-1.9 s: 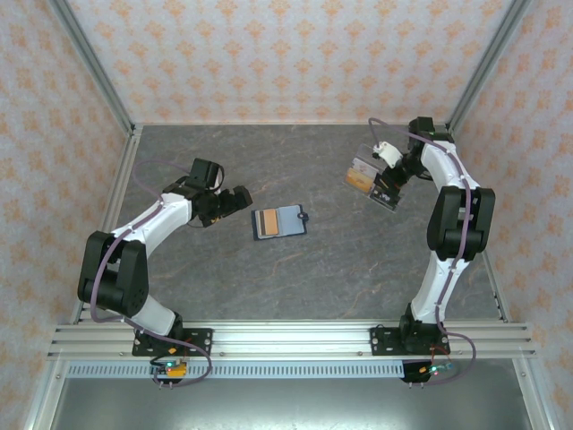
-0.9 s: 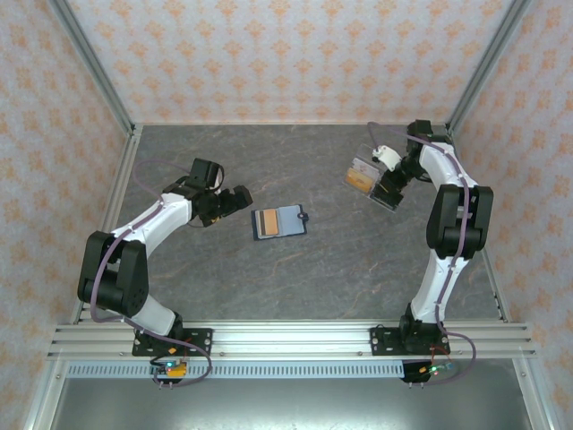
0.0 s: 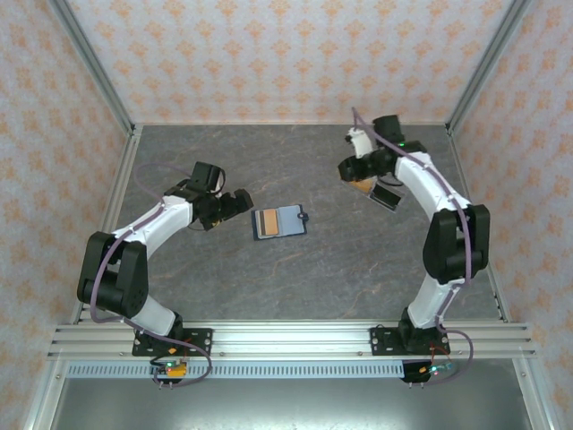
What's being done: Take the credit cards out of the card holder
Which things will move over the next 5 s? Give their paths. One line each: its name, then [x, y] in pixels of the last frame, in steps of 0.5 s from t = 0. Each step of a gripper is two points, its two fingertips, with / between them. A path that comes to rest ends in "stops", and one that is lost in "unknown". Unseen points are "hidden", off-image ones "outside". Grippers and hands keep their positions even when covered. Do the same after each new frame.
robot's left gripper: [222, 220]/[248, 206] [229, 223]/[255, 209] [241, 228]/[258, 219] [255, 224]/[260, 222] [258, 225]/[260, 224] [259, 225]/[260, 224] [259, 225]/[259, 224] [260, 225]/[260, 225] [261, 225]/[261, 224] [258, 225]/[263, 223] [262, 221]/[264, 220]
robot's right gripper: [340, 173]/[348, 171] [272, 209]/[280, 209] [274, 221]/[278, 222] [275, 220]/[278, 221] [275, 220]/[278, 221] [276, 217]/[278, 218] [275, 218]/[278, 219] [275, 218]/[277, 219] [275, 218]/[277, 219] [279, 221]/[279, 221] [284, 222]/[284, 222]

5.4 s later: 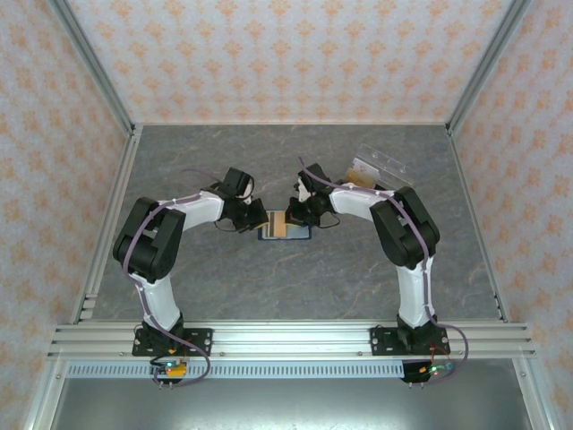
gold credit card: [277, 224] [278, 224] [277, 223] [280, 215] [282, 206] [281, 193] [279, 178] [300, 173] [321, 169] [355, 155] [360, 167]
robot's left gripper: [265, 223]/[266, 222] [266, 223]/[266, 222] [266, 222]/[266, 222] [260, 222]/[269, 217] [247, 208]/[264, 194] [267, 188]/[275, 177] [273, 175]/[274, 175] [273, 175]/[273, 175] [263, 191]/[273, 180] [236, 212]/[259, 198] [230, 215]/[255, 202]
robot's right gripper: [287, 222]/[287, 222] [283, 220]/[288, 222] [286, 221]/[286, 221] [293, 210]/[293, 210] [291, 201]/[291, 201] [288, 188]/[288, 188] [286, 174]/[287, 175] [282, 169]/[283, 171] [298, 165]/[298, 165] [355, 148]/[355, 148] [356, 162]/[356, 162]

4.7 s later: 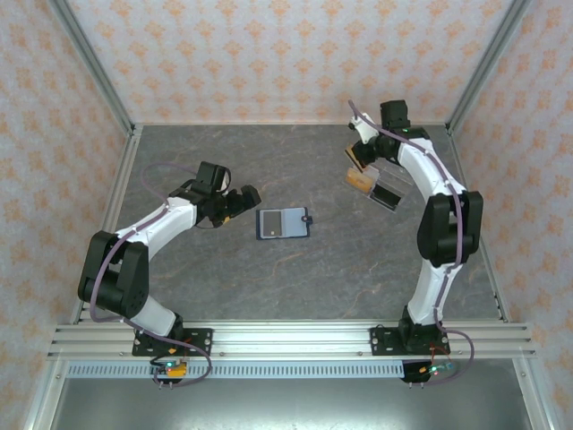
gold credit card: [356, 158] [362, 174] [361, 176] stops
robot's left gripper: [232, 215]/[256, 201] [230, 215]/[255, 202] [230, 216]/[255, 202] [230, 216]/[255, 202] [229, 216]/[255, 202] [223, 217]/[249, 204] [216, 218]/[243, 204] [224, 219]/[249, 205] [247, 221]/[259, 214] [261, 225]/[268, 221] [263, 226]/[269, 223]
robot's right gripper: [355, 152]/[355, 152] [357, 165]/[357, 165] [358, 169]/[358, 169] [355, 165]/[359, 162] [355, 152]/[362, 152] [291, 199]/[308, 199] [272, 222]/[285, 221] [279, 225]/[290, 224] [282, 225]/[290, 224] stops

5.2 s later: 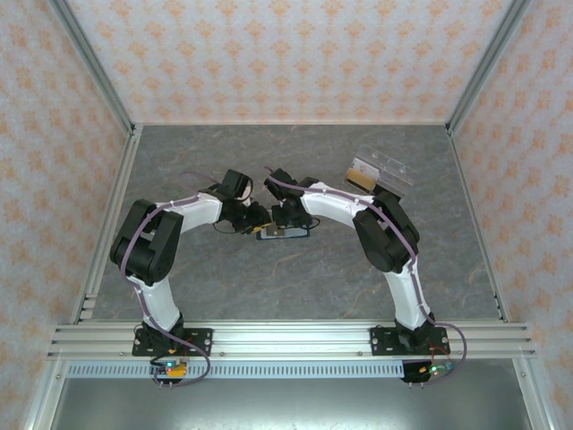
black credit card: [276, 223] [277, 223] [278, 221] [288, 219] [292, 220] [292, 220] [293, 220] [291, 220] [289, 219] [286, 219] [276, 208]
robot's left gripper: [264, 227]/[269, 224] [268, 224]/[271, 222] [274, 223]/[280, 219] [287, 213]/[301, 204] [278, 217]/[293, 208] [278, 218]/[284, 214] [279, 222]/[285, 218] [281, 224]/[286, 221] [283, 225]/[286, 223] [280, 220]/[280, 220] [264, 212]/[264, 212]
robot's right gripper: [283, 225]/[289, 224] [283, 224]/[290, 224] [293, 209]/[303, 210] [310, 202]/[321, 205] [305, 202]/[314, 204] [294, 215]/[301, 216] [296, 222]/[302, 222] [295, 222]/[301, 222] [295, 222]/[301, 223] [296, 221]/[302, 222] [289, 204]/[300, 207]

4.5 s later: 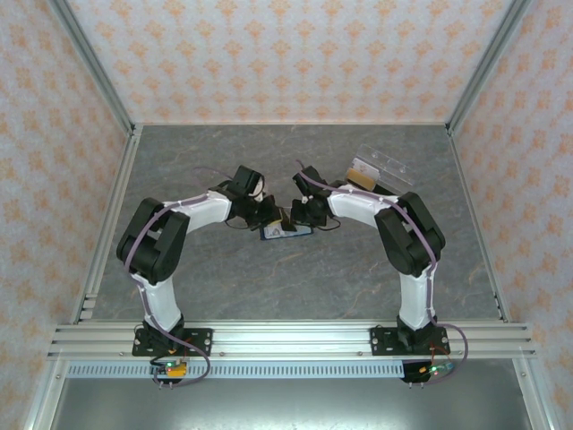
black credit card: [286, 219] [276, 208] [273, 197] [281, 184] [283, 180] [320, 170] [367, 169] [385, 177] [385, 186] [385, 193] [385, 193]
robot's left gripper: [280, 219]/[280, 219] [264, 212]/[264, 212] [271, 194]/[271, 194] [277, 183]/[277, 183] [276, 182]/[276, 182] [242, 199]/[258, 189] [217, 206]/[246, 194] [219, 197]/[248, 184] [225, 191]/[254, 178] [233, 191]/[261, 178] [235, 192]/[263, 179]
robot's right gripper: [296, 221]/[302, 222] [289, 203]/[300, 207] [284, 182]/[293, 189] [284, 171]/[288, 178] [287, 174]/[288, 175] [316, 168]/[316, 168] [376, 160]/[376, 160] [392, 178]/[392, 178] [385, 188]/[385, 188] stops

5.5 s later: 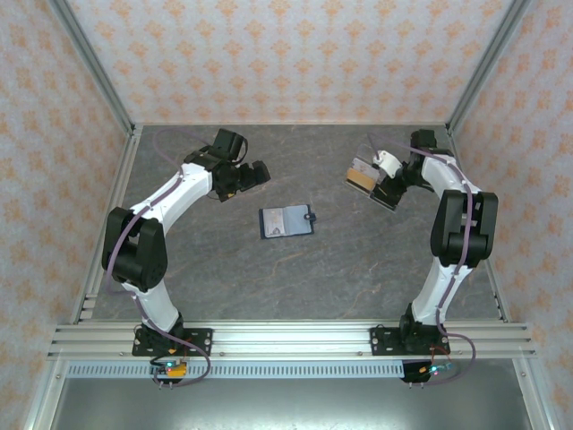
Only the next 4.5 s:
robot's left gripper: [236, 192]/[263, 179] [235, 196]/[262, 184] [231, 213]/[258, 199] [241, 218]/[265, 206] [258, 215]/[269, 209] [266, 216]/[270, 214] stops
robot's right gripper: [383, 188]/[384, 186] [381, 175]/[387, 170] [330, 168]/[337, 168] [285, 210]/[291, 211] [283, 221]/[286, 222] stops

